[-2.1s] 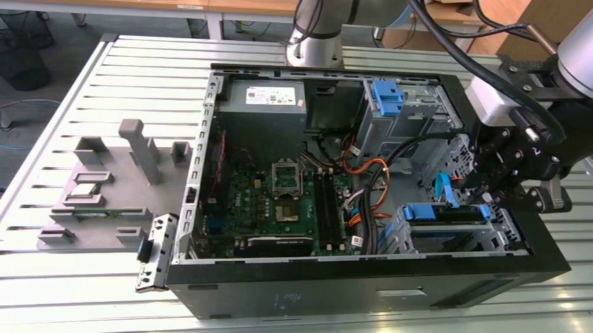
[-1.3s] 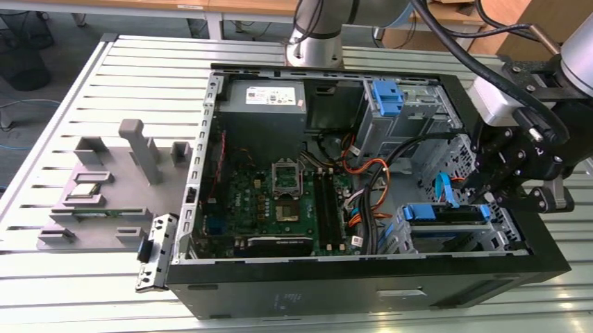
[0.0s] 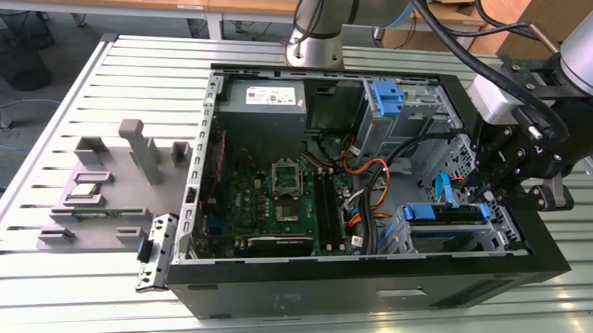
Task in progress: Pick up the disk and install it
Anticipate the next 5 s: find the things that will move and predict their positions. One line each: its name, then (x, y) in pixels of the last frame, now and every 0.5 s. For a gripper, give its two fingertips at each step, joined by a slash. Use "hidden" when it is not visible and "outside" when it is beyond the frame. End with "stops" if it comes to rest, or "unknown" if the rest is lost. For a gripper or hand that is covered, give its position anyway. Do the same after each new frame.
gripper: (468, 185)/(475, 199) (468, 184)/(474, 198) (466, 180)/(472, 193) (466, 177)/(472, 191) (473, 177)/(479, 190) (480, 176)/(486, 190) (482, 177)/(488, 190) (480, 178)/(487, 191) (479, 179)/(485, 192) stops

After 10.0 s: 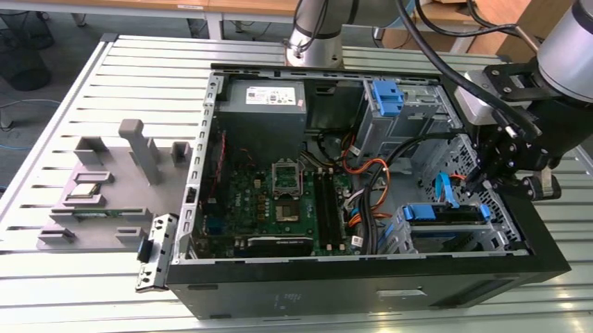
power cable with black connector: (462, 180) (462, 183) (461, 186) (460, 189) (460, 191) stops
gripper: (473, 183)/(476, 188) (475, 187)/(477, 193) (472, 191)/(475, 196) (470, 194)/(472, 199) (468, 196)/(471, 202) (468, 198)/(471, 203) (466, 199)/(468, 204) stops

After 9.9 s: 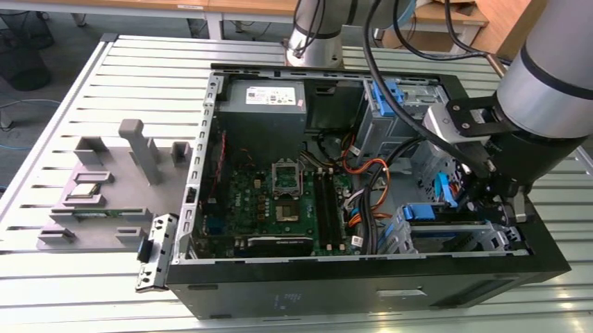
gripper: (460, 203)/(462, 208) (459, 203)/(462, 208) (458, 201)/(463, 211) (461, 198)/(465, 208) (466, 192)/(471, 203) (468, 191)/(472, 201) (468, 191)/(472, 201) (458, 192)/(462, 203) (448, 193)/(452, 203) (448, 193)/(452, 203) (454, 193)/(458, 203)

